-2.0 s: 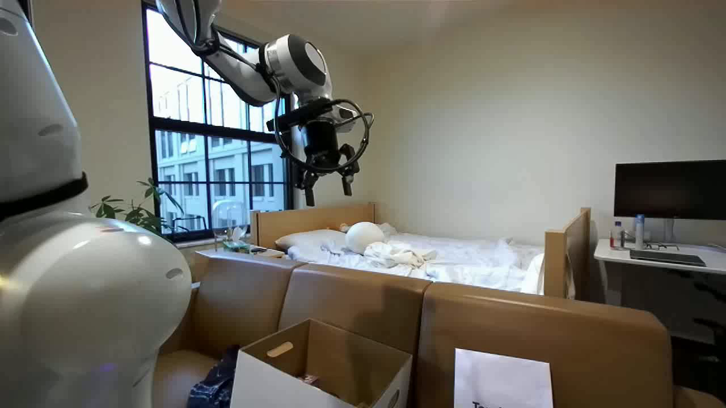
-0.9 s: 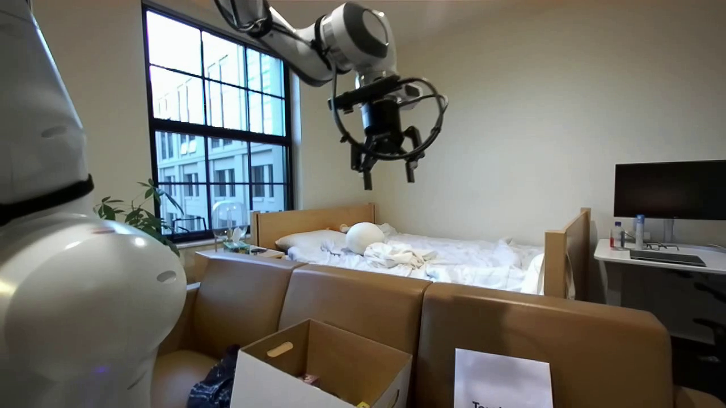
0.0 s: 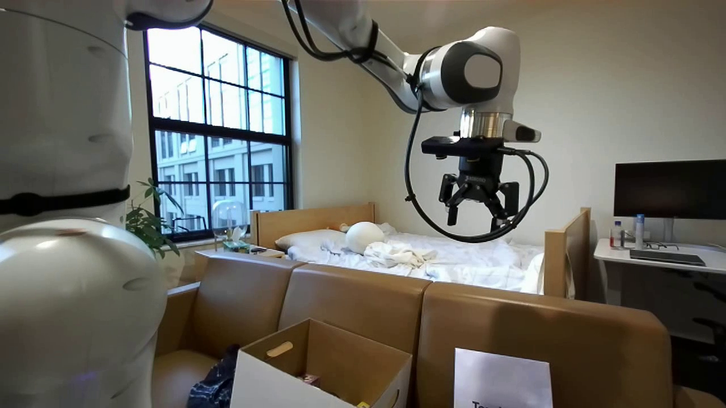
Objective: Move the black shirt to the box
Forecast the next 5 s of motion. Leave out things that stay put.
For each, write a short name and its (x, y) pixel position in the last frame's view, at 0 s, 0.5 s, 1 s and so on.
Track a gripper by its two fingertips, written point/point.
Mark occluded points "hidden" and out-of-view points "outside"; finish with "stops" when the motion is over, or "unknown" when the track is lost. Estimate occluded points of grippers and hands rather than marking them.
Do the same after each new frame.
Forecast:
gripper: (493, 238)/(454, 227) (502, 251)/(463, 238) (534, 329)/(493, 309) (551, 362)/(509, 339) outside/(509, 382) outside outside outside outside outside outside

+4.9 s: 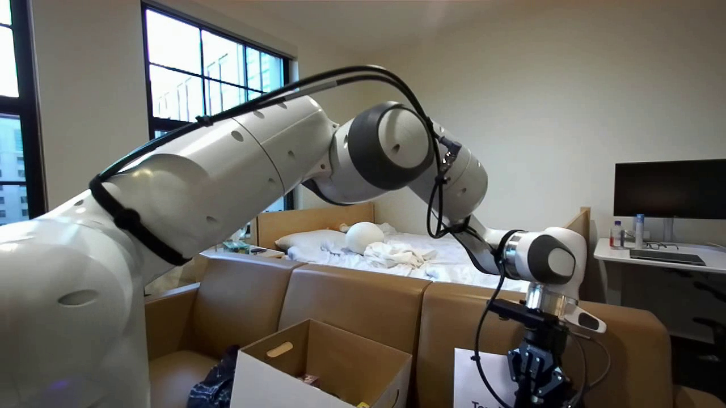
black shirt: hidden hidden (583, 399) (568, 376) (548, 347) (536, 332) (543, 309) (553, 253) (475, 223) (392, 251) (351, 304)
gripper: outside (567, 407)/(563, 406) (567, 406)/(563, 404) (572, 342)/(568, 341) (541, 275)/(538, 274) (519, 242)/(516, 242) (541, 185)/(538, 185) (550, 27)/(546, 30) (442, 27)/(439, 28) (382, 122)/(381, 123) (345, 198)/(343, 198)

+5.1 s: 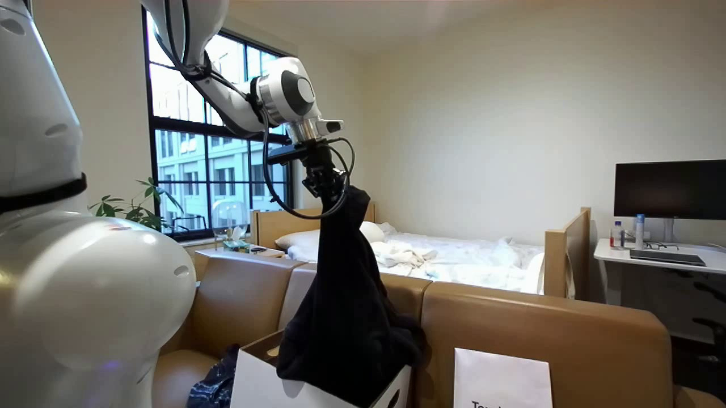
black shirt: (346, 322) (344, 333) (345, 346) (347, 351) (346, 347) (343, 333) (341, 329) (341, 341) (341, 352) (342, 358) (346, 365)
gripper: (336, 209)/(334, 210) (327, 231)/(325, 231) (351, 283)/(349, 283) (357, 292)/(356, 292) (349, 278)/(347, 278) (332, 236)/(330, 236) (330, 229)/(328, 229) (316, 241)/(313, 241) (326, 280)/(324, 279) (329, 294)/(327, 294) (329, 329)/(328, 328)

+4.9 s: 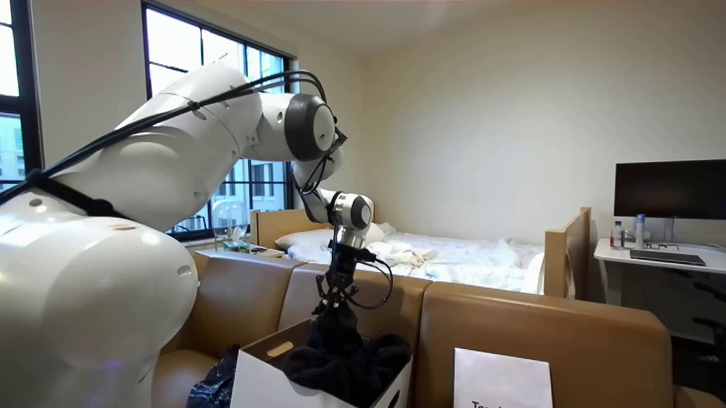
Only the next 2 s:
gripper: (329, 316)/(327, 315) (325, 362)/(324, 361) (327, 367)/(317, 361) (330, 333)/(307, 320) (340, 295)/(312, 282)

